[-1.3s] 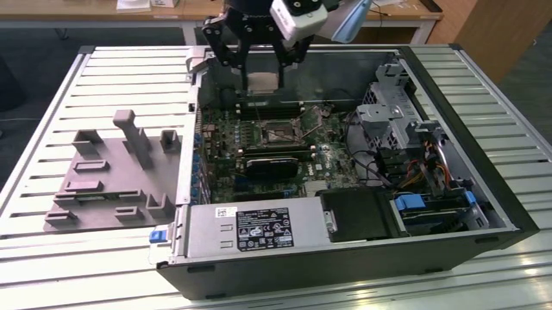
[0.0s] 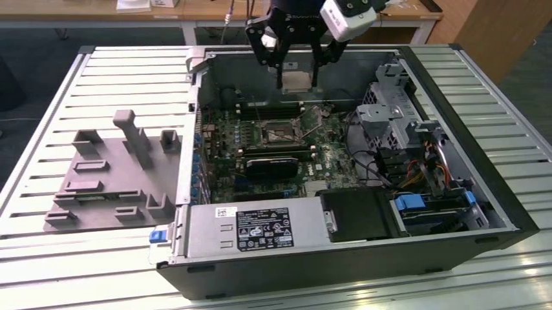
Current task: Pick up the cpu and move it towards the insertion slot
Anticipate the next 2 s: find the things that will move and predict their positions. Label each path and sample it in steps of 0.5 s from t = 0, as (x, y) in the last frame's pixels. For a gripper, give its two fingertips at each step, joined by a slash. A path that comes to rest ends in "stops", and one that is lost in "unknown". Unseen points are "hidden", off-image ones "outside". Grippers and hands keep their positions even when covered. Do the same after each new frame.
silver square CPU: (297, 80) (300, 79) (303, 76) (305, 73) (306, 71)
gripper: (321, 88)/(292, 89) (324, 86)/(295, 87) (326, 83)/(298, 83) (329, 80)/(301, 80) (329, 76)/(301, 77)

